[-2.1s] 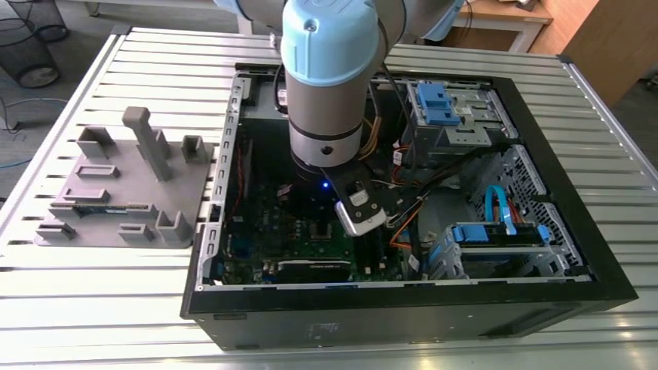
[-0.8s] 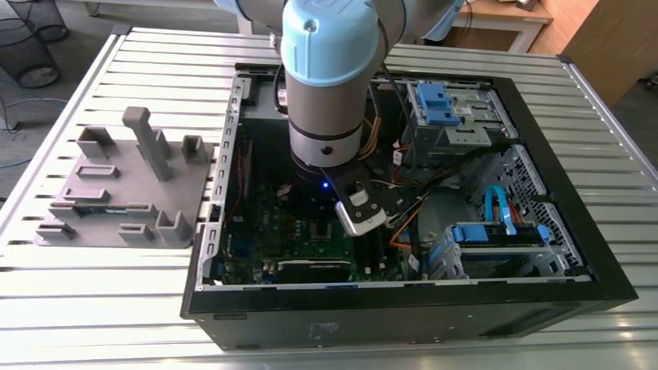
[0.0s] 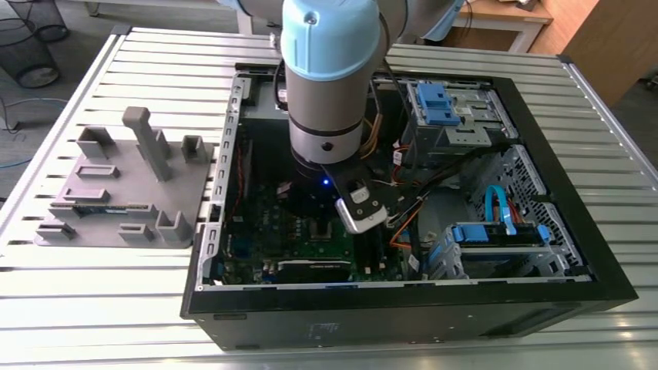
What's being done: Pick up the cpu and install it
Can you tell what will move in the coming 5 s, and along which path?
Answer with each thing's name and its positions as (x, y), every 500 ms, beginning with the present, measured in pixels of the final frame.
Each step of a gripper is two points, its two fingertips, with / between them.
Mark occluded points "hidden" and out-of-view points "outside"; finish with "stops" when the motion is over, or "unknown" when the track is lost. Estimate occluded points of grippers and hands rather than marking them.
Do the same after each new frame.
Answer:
gripper: (327, 230)/(326, 230) (327, 227)/(327, 227) (327, 225)/(327, 225) (328, 224)/(327, 224) (328, 224)/(327, 224) (328, 224)/(327, 224) (328, 223)/(327, 223) (328, 220)/(328, 220) stops

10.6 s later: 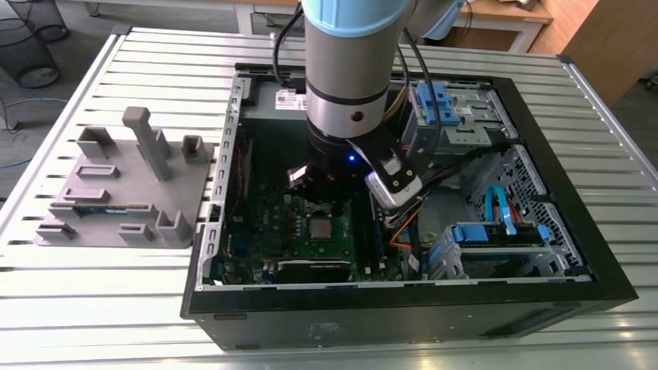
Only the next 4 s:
gripper: (340, 214)/(339, 214) (341, 214)/(340, 214) (344, 214)/(343, 214) (346, 213)/(346, 214) (349, 213)/(349, 213) (353, 213)/(352, 213) (354, 213)/(354, 213) (354, 212)/(354, 212) (355, 207)/(354, 207)

